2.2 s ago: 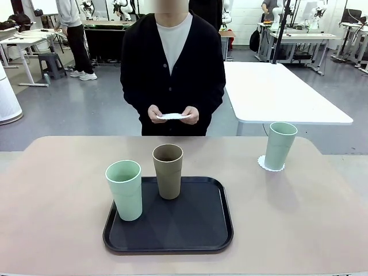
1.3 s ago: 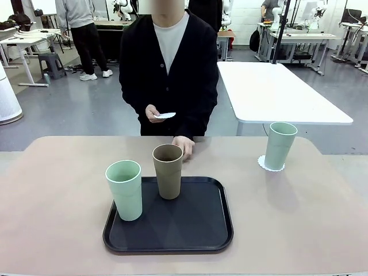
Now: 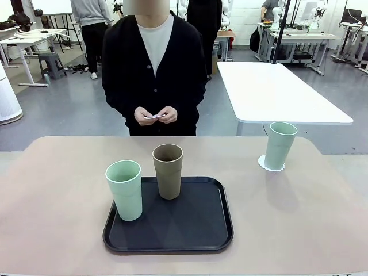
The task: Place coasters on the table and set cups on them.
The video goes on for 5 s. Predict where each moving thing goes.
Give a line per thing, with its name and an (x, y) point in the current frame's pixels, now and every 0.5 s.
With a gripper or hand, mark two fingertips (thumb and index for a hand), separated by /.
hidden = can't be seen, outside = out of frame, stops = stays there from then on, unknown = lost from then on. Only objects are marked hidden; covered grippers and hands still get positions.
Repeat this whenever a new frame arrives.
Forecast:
white paper coaster: (155, 117) (156, 117) (164, 116) (172, 113) (174, 112) (172, 111) stops
hand on the left: (152, 116)/(156, 120) (153, 117)/(157, 120) (162, 114)/(165, 119) (170, 110)/(171, 117) (171, 108)/(172, 115) (170, 104)/(171, 114) (169, 105)/(171, 115) (169, 105)/(171, 115) (170, 106)/(171, 116) (170, 106)/(171, 115) (168, 109)/(171, 115)
hand on the right: (159, 114)/(159, 120) (160, 114)/(159, 120) (168, 113)/(168, 118) (176, 110)/(175, 117) (177, 110)/(177, 116) (174, 110)/(175, 115) stops
robot's right gripper: outside outside (358, 103)/(358, 102) (284, 117)/(277, 130) (260, 142)/(256, 155) (259, 145)/(255, 158) (256, 139)/(254, 154) (220, 128)/(218, 149) (204, 151)/(206, 171) (195, 162)/(196, 181) (190, 166)/(191, 185)

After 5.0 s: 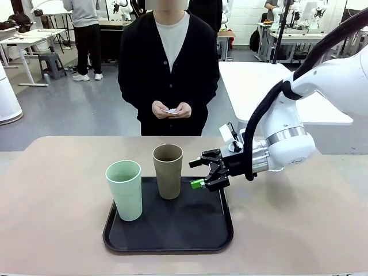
brown cup: (168, 171) (168, 171) (168, 171) (168, 171) (168, 171) (168, 171) (168, 171) (168, 172) (167, 170) (163, 140) (161, 121)
robot's right gripper: (190, 166)/(191, 185) (189, 166)/(191, 185) (189, 167)/(190, 185) (183, 166)/(184, 184) (178, 167)/(180, 186) (173, 168)/(175, 187) (168, 168)/(170, 187) (163, 176)/(163, 179) (164, 167)/(166, 184) (161, 136)/(161, 150) (161, 121)/(158, 133)

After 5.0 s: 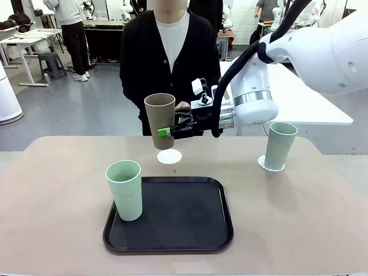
brown cup: (161, 121) (161, 122) (160, 123) (164, 124) (164, 125) (165, 126) (166, 128) (167, 131) (167, 135) (167, 139) (167, 140)
robot's right gripper: (161, 121)/(158, 133) (160, 123)/(159, 133) (160, 123)/(160, 134) (163, 125)/(165, 136) (162, 125)/(165, 135) (162, 126)/(165, 136) (163, 127)/(165, 137) (166, 134)/(168, 144) (164, 134)/(167, 143) (163, 138)/(167, 147) (163, 139)/(167, 148)

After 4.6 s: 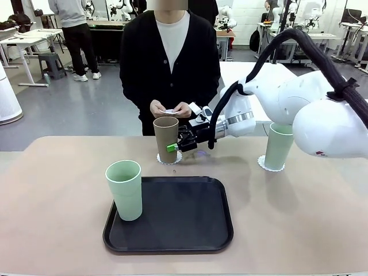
robot's right gripper: (163, 139)/(167, 148) (163, 139)/(168, 148) (165, 141)/(170, 152) (166, 142)/(172, 153) (171, 138)/(177, 149) (179, 133)/(183, 143) (206, 122)/(202, 133) (228, 130)/(211, 138) stops

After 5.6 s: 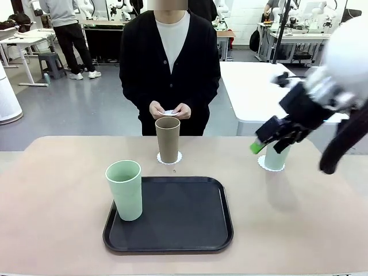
white paper coaster: (168, 113) (168, 113) (168, 113) (158, 116) (95, 145) (69, 161) (66, 164) stops
hand on the left: (164, 112)/(167, 116) (163, 112)/(167, 117) (165, 112)/(166, 117) (154, 114)/(155, 120) (94, 141)/(85, 139) (69, 161)/(55, 155) outside outside outside outside outside
hand on the right: (173, 112)/(172, 117) (172, 112)/(172, 117) (173, 112)/(172, 117) (167, 108)/(169, 116) (167, 106)/(167, 116) (168, 106)/(169, 117) outside outside outside outside outside
robot's left gripper: outside outside outside outside outside outside outside outside outside (46, 151)/(51, 139) (52, 170)/(67, 152)
robot's right gripper: (276, 150)/(254, 149) (324, 129)/(326, 110) (331, 156)/(339, 135) stops

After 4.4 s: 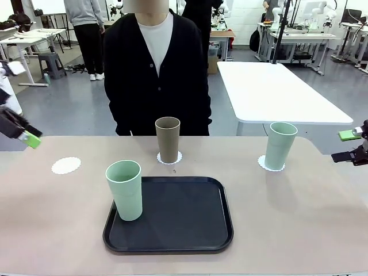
robot's left gripper: (39, 146)/(42, 138) (52, 168)/(66, 151) (53, 167)/(66, 149) (58, 168)/(73, 148) (74, 182)/(88, 160) (77, 191)/(90, 168) (90, 194)/(101, 172) (90, 194)/(101, 172) (99, 188)/(109, 167) (107, 195)/(118, 174) (111, 201)/(122, 180)

